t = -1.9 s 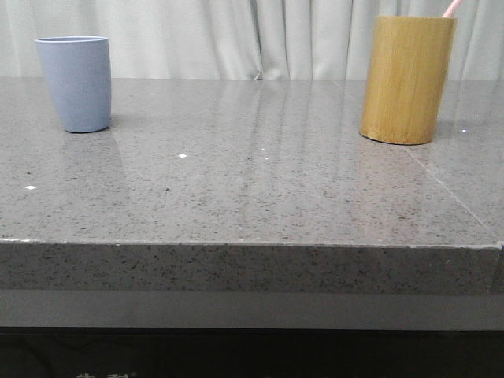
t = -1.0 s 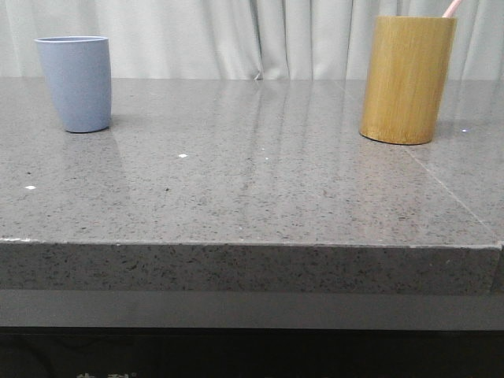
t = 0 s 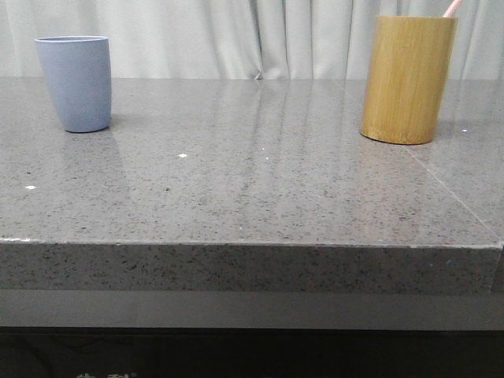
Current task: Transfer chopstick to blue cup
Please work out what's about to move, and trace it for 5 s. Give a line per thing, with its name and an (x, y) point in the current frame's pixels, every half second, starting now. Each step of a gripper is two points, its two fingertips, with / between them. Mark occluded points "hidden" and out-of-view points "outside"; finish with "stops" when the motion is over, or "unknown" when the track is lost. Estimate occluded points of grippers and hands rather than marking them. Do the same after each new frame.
blue cup: (76, 83) (76, 83) (76, 83) (76, 83) (76, 83) (76, 83) (88, 71) (147, 48) (258, 47) (265, 68) (265, 86)
black gripper: outside outside outside outside outside (29, 61)/(68, 58) (45, 45)/(67, 45) (54, 36)/(66, 36) (223, 17)/(235, 17) (230, 43)/(242, 43) (231, 62)/(243, 61)

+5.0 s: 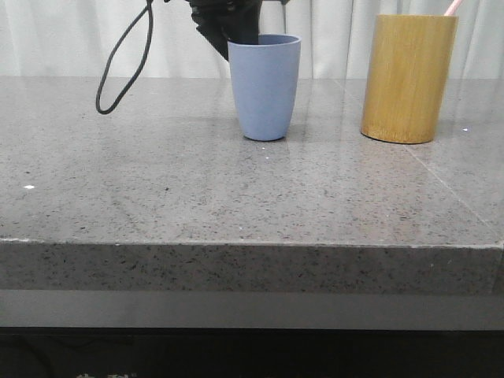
pink chopstick: (433, 38) (433, 38) (433, 38) (433, 38) (433, 38) (435, 24) (438, 6) hidden hidden (284, 18) (295, 37)
black gripper: (231, 62)/(243, 61) (227, 43)/(265, 43) outside outside outside outside outside outside outside outside outside

